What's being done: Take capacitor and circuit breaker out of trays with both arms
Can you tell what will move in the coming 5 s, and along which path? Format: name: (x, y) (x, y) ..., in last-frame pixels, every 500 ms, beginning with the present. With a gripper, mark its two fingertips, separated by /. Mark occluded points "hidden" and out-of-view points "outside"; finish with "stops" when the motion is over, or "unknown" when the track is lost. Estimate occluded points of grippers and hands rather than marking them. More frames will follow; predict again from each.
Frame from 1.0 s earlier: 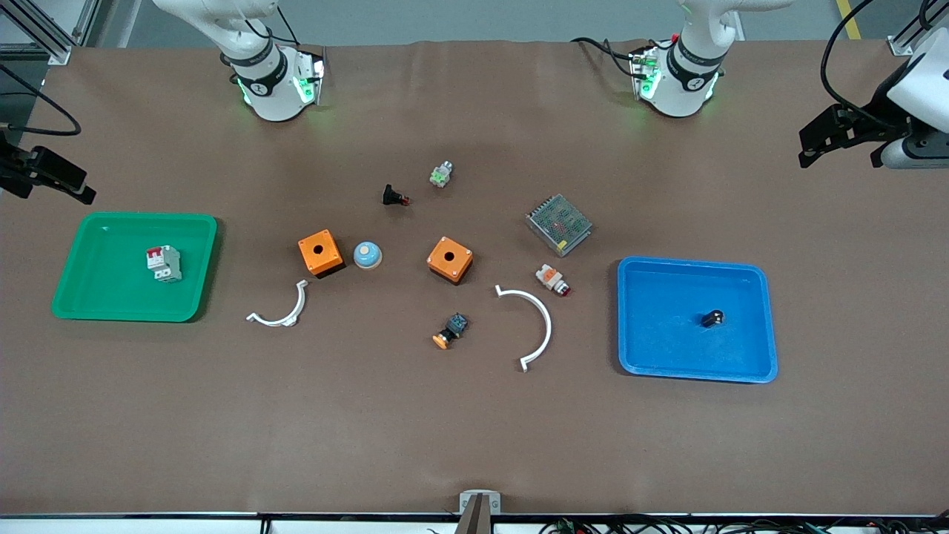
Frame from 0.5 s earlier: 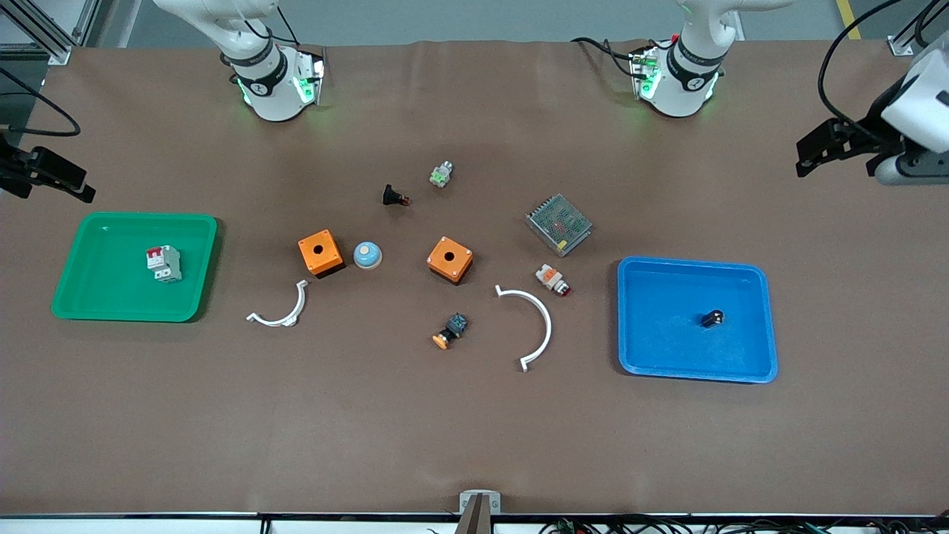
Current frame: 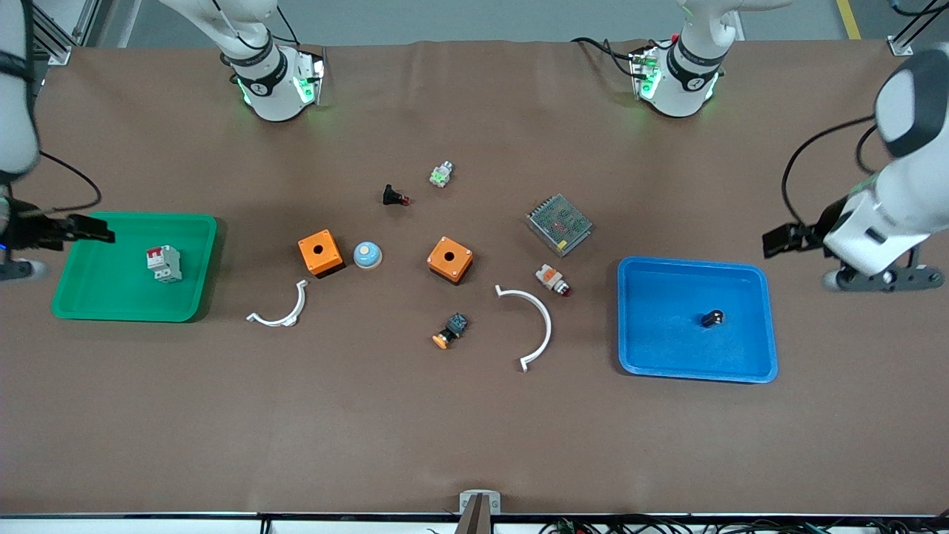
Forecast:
white and red circuit breaker: (165, 263) (165, 263) (165, 263) (165, 270) (165, 279) (213, 293) (289, 309) (340, 321) stops
small black capacitor: (713, 317) (713, 317) (713, 317) (695, 307) (672, 294) hidden hidden hidden hidden (489, 221) (489, 221)
robot's left gripper: (767, 257)/(821, 256) (723, 312)/(766, 310) (703, 320)/(730, 319) (704, 318)/(717, 318) (690, 313)/(705, 312) (580, 262)/(595, 259) (498, 227)/(511, 222) (482, 224)/(493, 217) (474, 238)/(501, 221) (562, 288)/(602, 263) (701, 286)/(756, 267)
robot's right gripper: (67, 248)/(114, 240) (126, 266)/(167, 258) (144, 267)/(180, 260) (157, 268)/(172, 265) (144, 277)/(161, 273) (216, 299)/(233, 302) (301, 319)/(316, 326) (328, 322)/(343, 329) (267, 322)/(305, 336) (149, 299)/(195, 309) (95, 240)/(148, 249)

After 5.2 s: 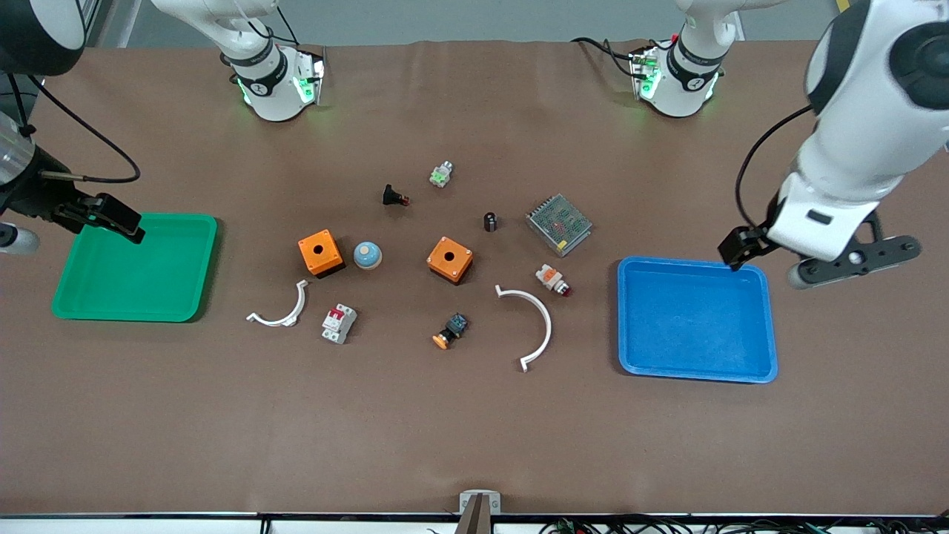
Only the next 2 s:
robot's left gripper: (734, 266)/(793, 250) (794, 209)/(858, 203) (804, 181)/(866, 179) stops
robot's right gripper: (84, 229)/(139, 238) (69, 213)/(124, 222) (35, 195)/(94, 205) (31, 217)/(89, 229) (37, 213)/(95, 224)

